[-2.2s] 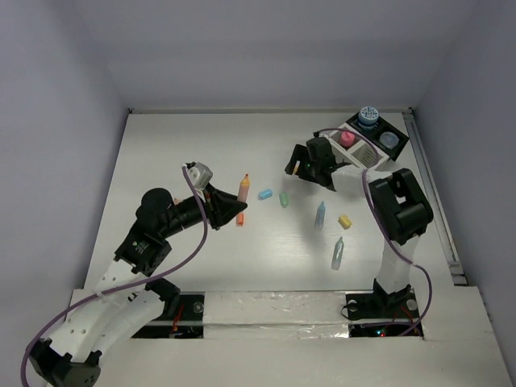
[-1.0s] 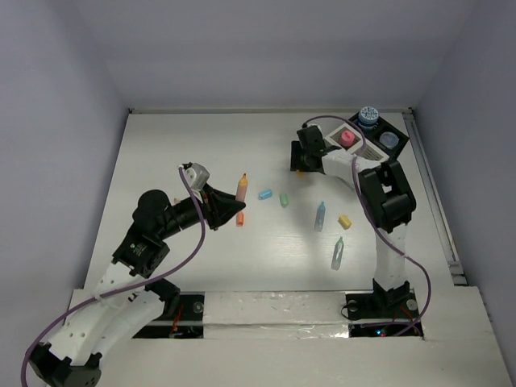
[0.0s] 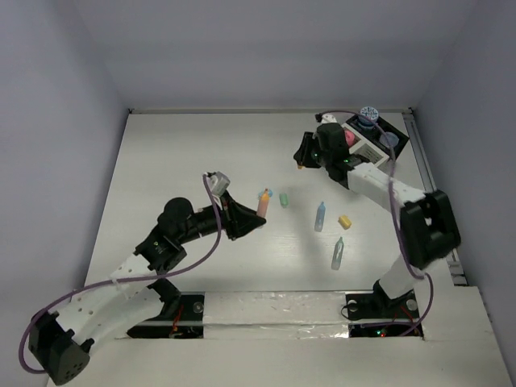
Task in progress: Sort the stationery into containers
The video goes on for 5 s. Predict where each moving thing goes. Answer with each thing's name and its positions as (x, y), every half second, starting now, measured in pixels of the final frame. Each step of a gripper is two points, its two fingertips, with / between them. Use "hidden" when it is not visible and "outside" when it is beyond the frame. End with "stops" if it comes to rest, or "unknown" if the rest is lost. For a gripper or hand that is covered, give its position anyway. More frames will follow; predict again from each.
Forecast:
orange highlighter body: (262, 207) (273, 207) (278, 200) (280, 198) stops
light orange cap: (300, 164) (283, 168) (278, 174) (278, 175) (280, 175) (279, 177) (279, 178) (278, 180) (277, 181) (284, 181) (287, 181)
robot's left gripper: (263, 216)/(265, 218) (275, 217)/(277, 218) (280, 209)/(282, 210) (282, 207)/(284, 208) (283, 208)/(285, 209) (282, 206)/(284, 207) (281, 205)/(284, 206) (281, 204)/(283, 205) (280, 201)/(283, 202) (282, 202)/(284, 203) (284, 207)/(286, 209)
robot's right gripper: (295, 156)/(301, 157) (280, 157)/(285, 157) (275, 165)/(280, 165) (276, 165)/(281, 165) (278, 163)/(283, 164) (276, 166)/(282, 167) (277, 167)/(282, 167) (273, 169)/(279, 170) (273, 172)/(278, 171) (278, 176)/(283, 175) (285, 185)/(290, 185)

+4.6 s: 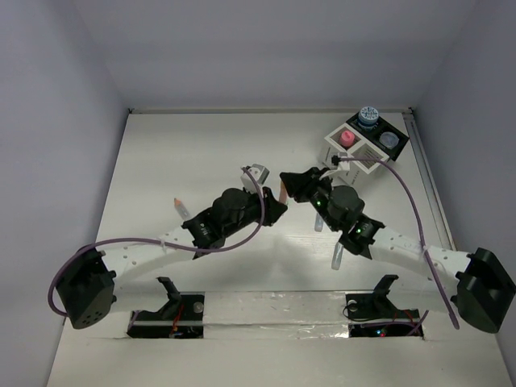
orange highlighter body: (282, 196) (283, 195) (282, 195) (278, 192) (288, 179) (331, 160) (370, 151) hidden hidden hidden hidden
light orange cap: (285, 181) (288, 181) (289, 179) (282, 175) (293, 159) hidden hidden hidden (361, 157) (362, 161) (362, 161)
robot's left gripper: (282, 202)/(285, 203) (283, 208)/(286, 209) (280, 200)/(282, 201) (280, 197)/(283, 199) (266, 190)/(280, 198) (251, 202)/(271, 216) (242, 203)/(263, 217) (242, 204)/(264, 217) stops
robot's right gripper: (279, 176)/(284, 176) (285, 185)/(289, 185) (283, 182)/(288, 183) (278, 178)/(283, 178) (290, 164)/(295, 165) (356, 126)/(362, 129) (382, 127)/(388, 130) (379, 132)/(385, 134) (366, 131)/(377, 135) (317, 197)/(335, 199) (311, 211)/(327, 212)

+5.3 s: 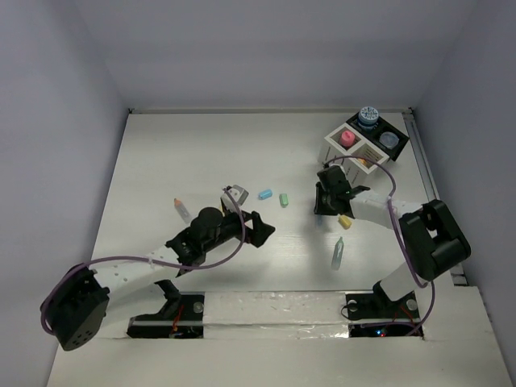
blue highlighter body: (320, 217) (296, 201) (281, 194) (281, 193) (265, 191) (240, 192) (237, 195) (239, 197) (239, 197) (238, 197) (250, 200)
blue cap: (265, 194) (265, 194) (265, 194) hidden (265, 194) (265, 194) (265, 194) hidden hidden (264, 190) (269, 167)
robot's left gripper: (253, 215)/(274, 227) (271, 215)/(291, 223) (282, 206)/(295, 210) (289, 206)/(291, 207) (272, 204)/(274, 205) (246, 200)/(249, 201) (243, 206)/(246, 207) (245, 208)/(248, 209) (244, 208)/(247, 209) (243, 207)/(246, 208) (257, 212)/(259, 213)
robot's right gripper: (316, 210)/(321, 210) (289, 192)/(294, 192) (276, 189)/(282, 188) (278, 189)/(283, 188) (276, 190)/(294, 186) (263, 199)/(283, 197) (254, 200)/(274, 200) (250, 190)/(267, 191) (255, 188)/(266, 187) (261, 186)/(267, 186) (268, 157)/(274, 157)

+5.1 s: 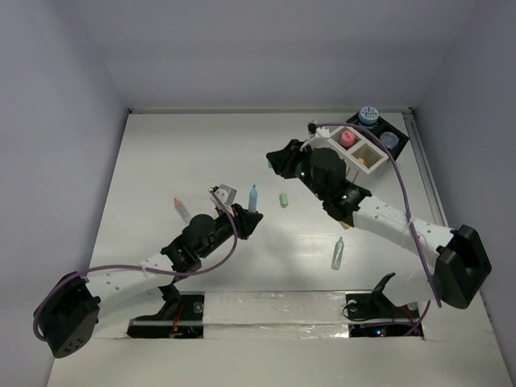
blue highlighter body: (252, 201) (253, 200) (253, 201) (251, 201) (249, 201) (248, 201) (251, 202) (256, 207) (261, 210) (264, 198) (333, 154)
blue cap: (270, 163) (257, 172) (253, 175) (251, 181) (248, 186) (248, 188) (251, 189) (259, 194) (266, 197) (268, 183) (341, 141)
robot's left gripper: (258, 212)/(261, 213) (259, 211)/(262, 213) (259, 212)/(262, 213) (256, 210)/(259, 211) (255, 211)/(258, 212) (255, 213)/(257, 214) (257, 212)/(259, 213) (259, 219)/(262, 221) (259, 228)/(262, 230) (260, 210)/(273, 217) (255, 209)/(274, 223)
robot's right gripper: (268, 153)/(274, 153) (254, 161)/(259, 161) (251, 165)/(255, 165) (248, 172)/(252, 172) (244, 177)/(248, 177) (244, 180)/(248, 180) (246, 182)/(250, 181) (256, 191)/(260, 190) (262, 201)/(266, 201) (268, 174)/(273, 174) (337, 125)/(343, 127)

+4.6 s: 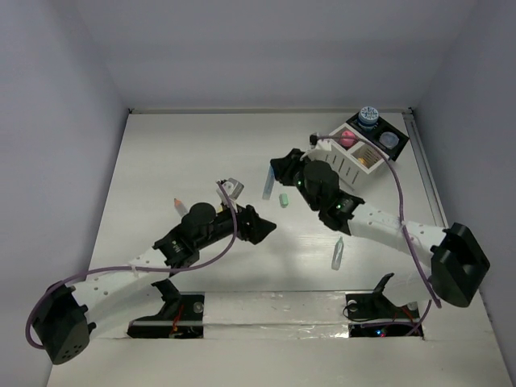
blue highlighter body: (268, 183) (357, 143) hidden hidden hidden hidden hidden hidden hidden hidden hidden
blue cap: (272, 168) (367, 131) hidden hidden (356, 154) stops
green highlighter body: (338, 254) (338, 254) (338, 254) (338, 254) (338, 254) (338, 254) (338, 254) (338, 254) (328, 248) (313, 239) (298, 228)
robot's left gripper: (258, 214)/(275, 224) (254, 211)/(273, 225) (239, 205)/(261, 219) (238, 206)/(260, 218) (238, 207)/(261, 219) (239, 207)/(261, 219) (240, 208)/(262, 221) (241, 209)/(263, 222) (245, 211)/(265, 224) (262, 225)/(277, 239) (271, 234)/(282, 241)
robot's right gripper: (273, 159)/(279, 159) (372, 118)/(377, 121) (385, 122)/(391, 124) (380, 129)/(386, 131) (370, 133)/(384, 138) (340, 176)/(364, 185) (328, 226)/(351, 237) (329, 247)/(342, 253) (326, 246)/(332, 249) (311, 243)/(317, 244) (294, 222)/(299, 224)

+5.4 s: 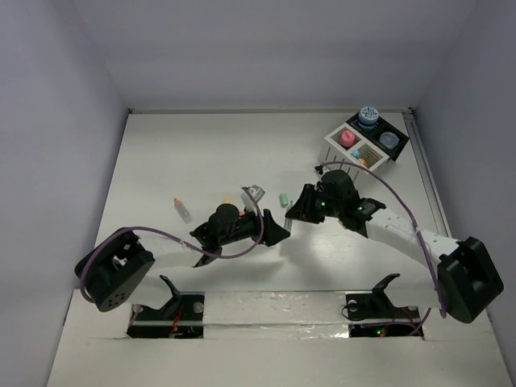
green highlighter body: (289, 218) (285, 223) (276, 212) (250, 198) (247, 199) (248, 199) (254, 202) (260, 207) (262, 202) stops
green cap: (284, 200) (284, 200) (284, 200) (284, 200) (284, 200) (285, 200) (286, 198) (272, 169) (260, 182) stops
robot's left gripper: (280, 227)/(289, 233) (287, 229)/(289, 230) (277, 218)/(279, 219) (252, 206)/(254, 206) (250, 208)/(253, 209) (251, 208)/(253, 209) (256, 212)/(258, 213) (262, 216)/(264, 217) (265, 211)/(267, 212) stops
robot's right gripper: (285, 216)/(290, 217) (281, 220)/(285, 221) (283, 213)/(290, 214) (286, 202)/(296, 202) (276, 193)/(290, 190) (281, 198)/(289, 196) (283, 194)/(288, 193) (268, 165)/(272, 166) (257, 175)/(261, 175) stops

